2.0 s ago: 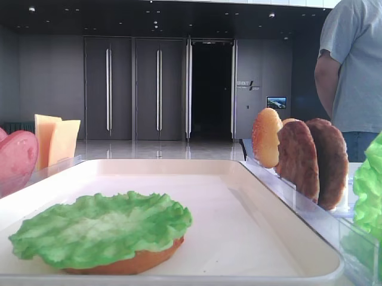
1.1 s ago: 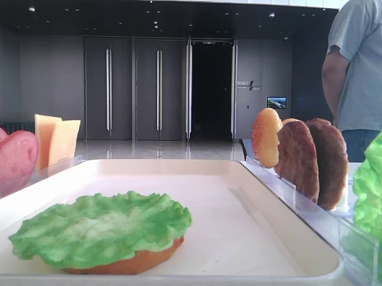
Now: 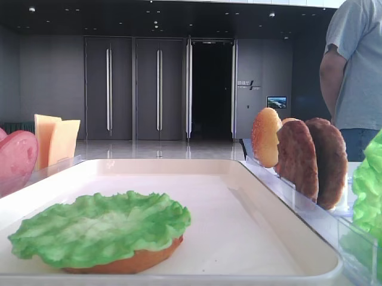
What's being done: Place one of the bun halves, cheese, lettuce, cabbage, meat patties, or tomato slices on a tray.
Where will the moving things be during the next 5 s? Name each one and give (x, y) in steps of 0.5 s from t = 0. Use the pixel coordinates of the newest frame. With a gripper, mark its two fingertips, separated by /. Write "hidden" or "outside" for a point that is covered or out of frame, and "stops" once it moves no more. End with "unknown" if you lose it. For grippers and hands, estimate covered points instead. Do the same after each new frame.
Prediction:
red tomato slice: (14, 164) (14, 164) (14, 164) (15, 167) (13, 167) (15, 163) (11, 126) (5, 81) (4, 53) (19, 45) (120, 77)
black robot gripper: outside (10, 96)/(44, 97) (10, 118)/(45, 120) (12, 148)/(48, 151) (3, 153)/(30, 159) (1, 145)/(23, 150) (1, 105)/(15, 108) (0, 58)/(5, 60) outside outside (83, 64)/(107, 50)

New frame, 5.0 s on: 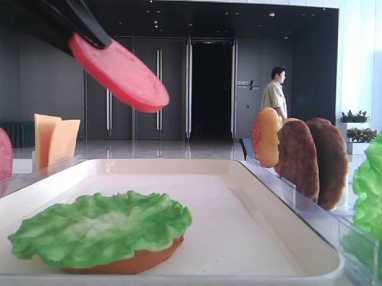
red tomato slice: (119, 73) (135, 127) (132, 142) (128, 157) (126, 180) (124, 204) (117, 220) stops
green lettuce leaf: (101, 229) (101, 229) (101, 229) (101, 229) (109, 232) (118, 236) stops
brown bottom bun half: (116, 248) (116, 248) (116, 248) (116, 248) (121, 250) (128, 253) stops
black robot gripper: (82, 60)/(106, 46) (96, 114)/(122, 101) (92, 130)/(119, 116) (88, 145)/(116, 132) (85, 177)/(112, 158) (80, 210)/(107, 184) (33, 202)/(90, 154) (3, 77)/(53, 33) outside outside outside

